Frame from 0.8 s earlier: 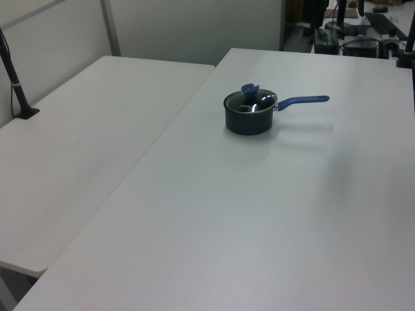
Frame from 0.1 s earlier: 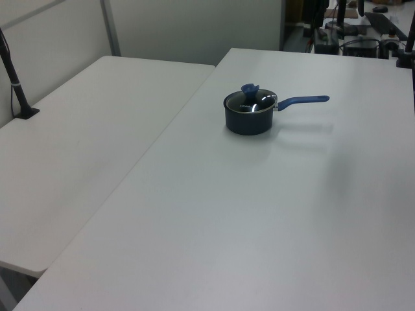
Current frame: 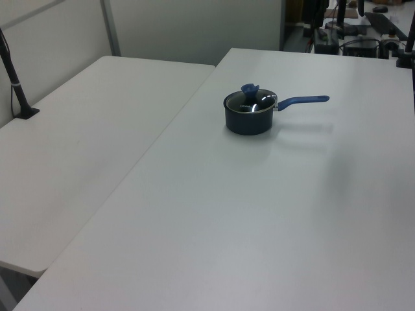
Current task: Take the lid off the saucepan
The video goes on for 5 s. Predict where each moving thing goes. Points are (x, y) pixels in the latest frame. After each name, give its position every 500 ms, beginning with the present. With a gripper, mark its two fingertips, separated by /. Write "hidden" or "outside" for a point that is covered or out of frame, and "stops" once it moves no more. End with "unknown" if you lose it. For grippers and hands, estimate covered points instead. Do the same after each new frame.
glass lid with blue knob: (251, 100) (251, 100) (251, 100) (251, 100) (251, 100) (251, 100) (251, 100) (252, 99) (253, 91) (273, 87) (294, 102)
gripper: (318, 27)/(308, 37) (317, 27)/(307, 37) (306, 41)/(293, 51) (289, 51)/(268, 58) (269, 58)/(249, 65) (261, 74)/(242, 82) (260, 85)/(241, 94) (259, 92)/(247, 99) (259, 88)/(248, 94) (271, 71)/(261, 79) (297, 92)/(292, 101)

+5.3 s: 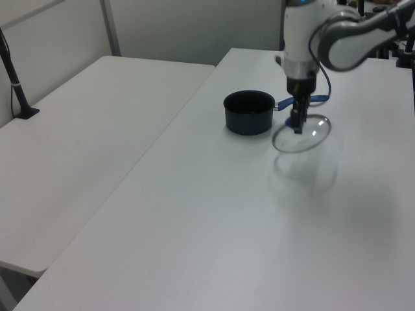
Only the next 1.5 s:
glass lid with blue knob: (301, 132) (313, 146) (316, 150) (317, 153)
gripper: (302, 123)/(298, 134) (317, 141)/(316, 152) (318, 134)/(315, 150) (318, 81)/(309, 98)

